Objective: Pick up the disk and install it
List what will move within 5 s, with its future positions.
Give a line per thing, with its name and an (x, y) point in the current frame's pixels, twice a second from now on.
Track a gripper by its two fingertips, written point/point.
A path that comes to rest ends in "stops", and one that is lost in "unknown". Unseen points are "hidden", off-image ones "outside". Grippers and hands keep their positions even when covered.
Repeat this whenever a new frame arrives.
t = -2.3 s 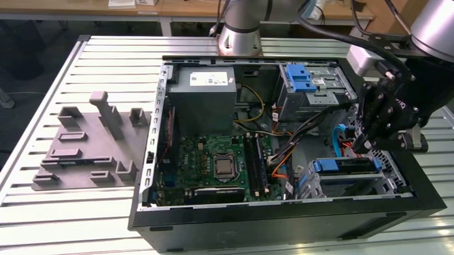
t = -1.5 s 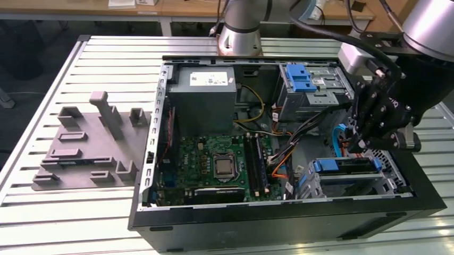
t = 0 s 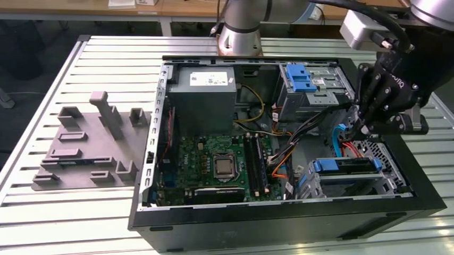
gripper: (355, 138)/(355, 138) (354, 131)/(354, 132) (351, 128)/(352, 128) (349, 128)/(350, 131) (346, 129)/(348, 133) (344, 128)/(347, 134) (344, 126)/(348, 133) stops

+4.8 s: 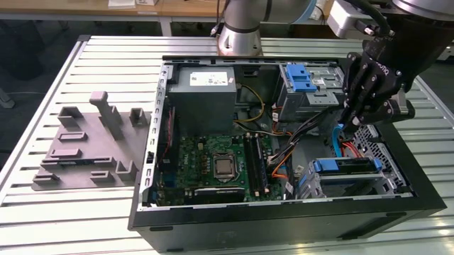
gripper: (344, 124)/(347, 131) (342, 125)/(346, 132) (341, 127)/(345, 134) (341, 128)/(344, 136) (341, 131)/(343, 134) (341, 132)/(342, 135) (342, 133)/(343, 136) (342, 133)/(345, 139) (342, 134)/(345, 140) (342, 136)/(344, 139) (340, 132)/(342, 135)

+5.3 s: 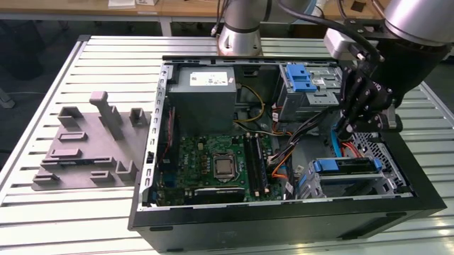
gripper: (340, 133)/(341, 136) (341, 136)/(342, 140) (342, 141)/(343, 144) (342, 143)/(343, 146) (342, 143)/(343, 146) (342, 143)/(343, 146) (342, 146)/(343, 149) (342, 149)/(343, 153) (343, 152)/(345, 155) (346, 154)/(347, 157) (346, 155)/(347, 158)

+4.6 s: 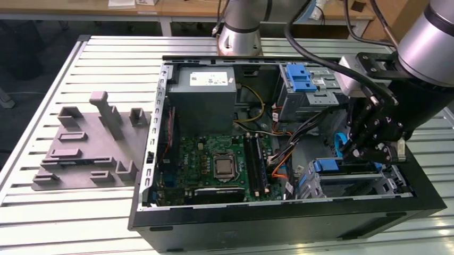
gripper: (346, 154)/(347, 157) (346, 156)/(347, 159) (346, 157)/(347, 160) (346, 157)/(348, 160) (347, 157)/(348, 160) (347, 157)/(348, 160) (346, 158)/(347, 161) (346, 158)/(347, 161) (345, 157)/(348, 162) (344, 153)/(349, 167) (345, 153)/(350, 166)

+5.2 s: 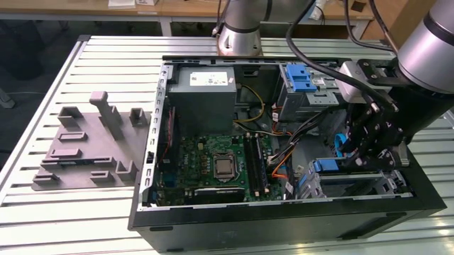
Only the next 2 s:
gripper: (345, 152)/(350, 166) (346, 151)/(351, 165) (347, 149)/(353, 163) (349, 147)/(354, 161) (351, 152)/(353, 156)

